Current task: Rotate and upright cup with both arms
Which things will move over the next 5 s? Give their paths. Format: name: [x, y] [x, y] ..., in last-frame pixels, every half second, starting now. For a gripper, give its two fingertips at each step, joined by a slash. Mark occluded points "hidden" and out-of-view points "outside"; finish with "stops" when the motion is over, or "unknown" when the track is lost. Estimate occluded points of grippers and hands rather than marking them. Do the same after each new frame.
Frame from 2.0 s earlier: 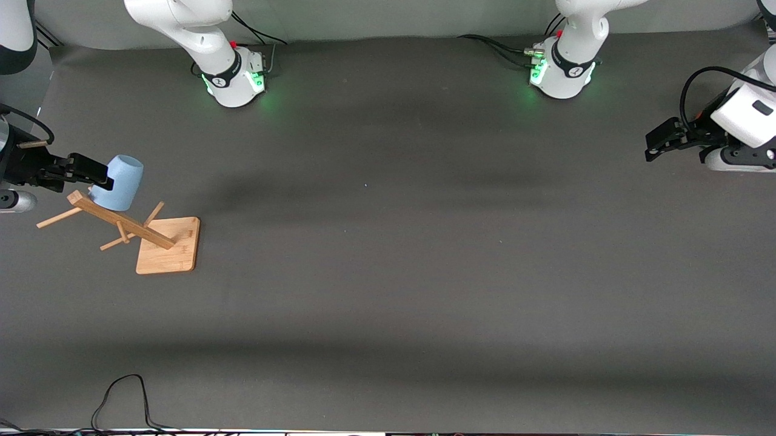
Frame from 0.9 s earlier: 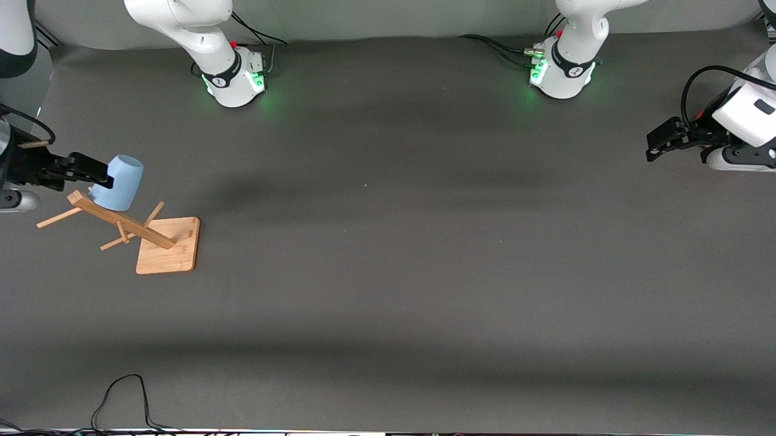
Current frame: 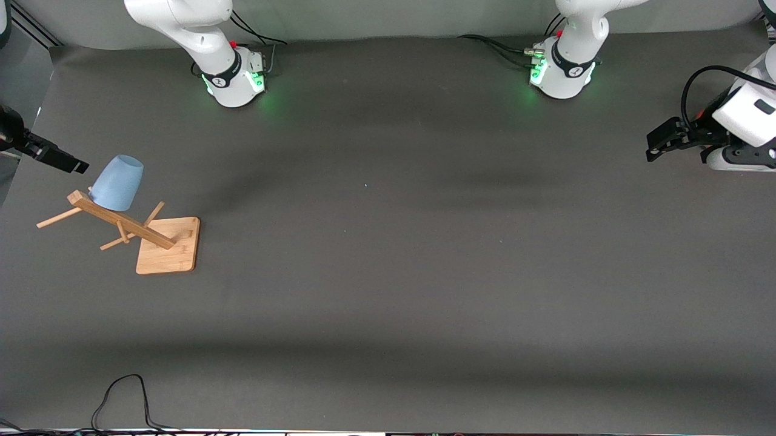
light blue cup: [118, 183] [118, 183] [118, 183] [118, 183] [117, 179] [125, 157] [183, 127] [285, 125] [368, 160] [412, 175] [417, 183]
robot's right gripper: [50, 148]/[84, 168] [74, 161]/[102, 185] [101, 175]/[126, 198] [109, 177]/[130, 198] [109, 177]/[129, 197] [115, 154]/[136, 173] [177, 119]/[194, 143] [279, 115]/[290, 144] [363, 149]/[368, 178] [406, 164]/[407, 189] [410, 174]/[411, 198]

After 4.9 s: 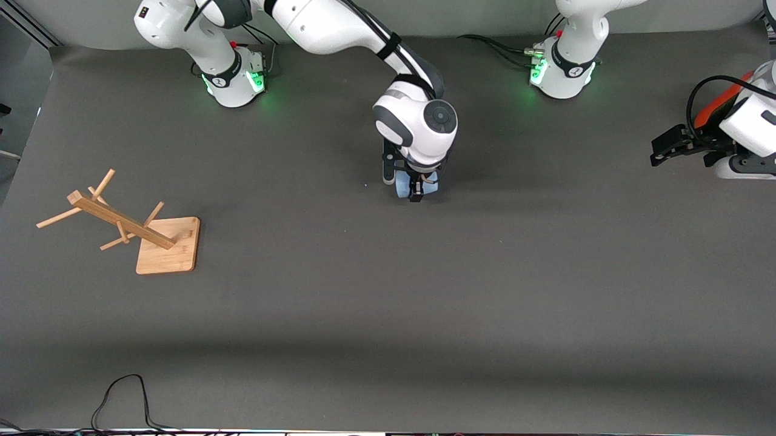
robot's left gripper: [655, 162]/[705, 162] [655, 162]/[705, 162] [655, 162]/[704, 162] [654, 159]/[703, 160] [654, 159]/[703, 159] [651, 159]/[700, 156] [590, 158]/[637, 152] [514, 149]/[560, 142] [451, 150]/[491, 141] [410, 163]/[444, 153] [398, 182]/[426, 172]
robot's right gripper: [411, 173]/[411, 197] [411, 177]/[410, 201] [411, 175]/[411, 203] [415, 169]/[414, 198] [384, 135]/[389, 169] [293, 127]/[310, 166] [163, 144]/[194, 175] [78, 164]/[116, 181] [61, 186]/[105, 189] [51, 196]/[99, 193] [54, 202]/[102, 198]

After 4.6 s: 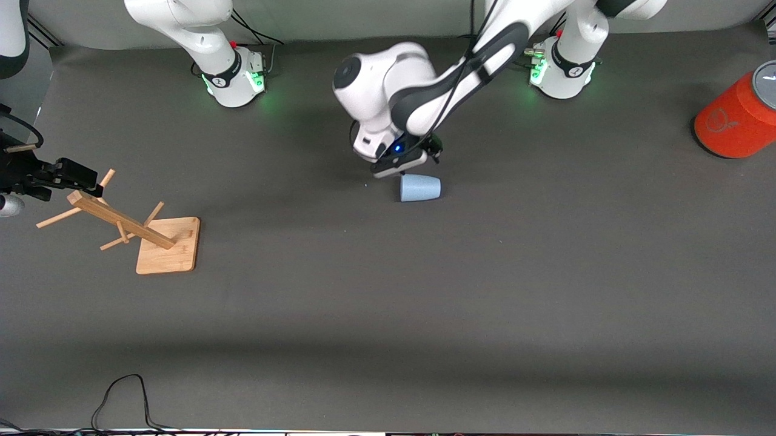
light blue cup: [420, 188] [422, 188] [424, 188] [420, 191] [423, 199] [425, 203] [418, 201] [409, 183] stops
robot's left gripper: [405, 171]/[437, 160] [398, 182]/[425, 172] [410, 184]/[423, 179] [416, 183]/[422, 181] [429, 189]/[431, 189] [442, 201]/[444, 200] [428, 195]/[430, 194] [419, 176]/[421, 175] [415, 176]/[428, 170] [418, 181]/[449, 167] [496, 205]/[534, 191]

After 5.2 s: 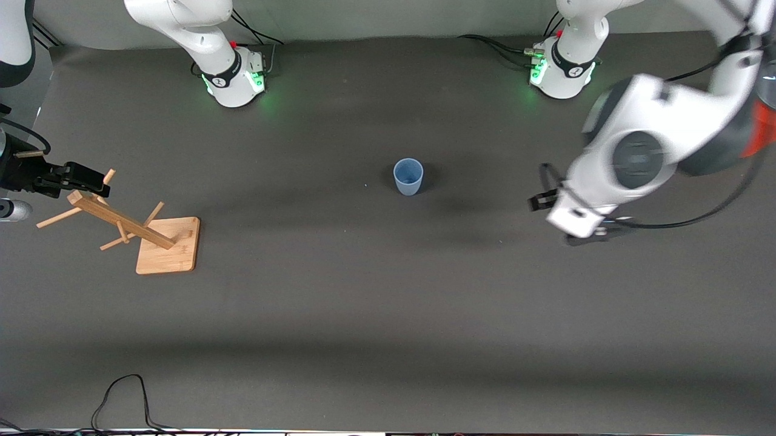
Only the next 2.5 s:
robot's left gripper: [542, 204]/[583, 193] [627, 180]/[675, 172] [672, 162]/[721, 155] [701, 135]/[754, 132] [683, 136]/[739, 136] [686, 145]/[742, 146]

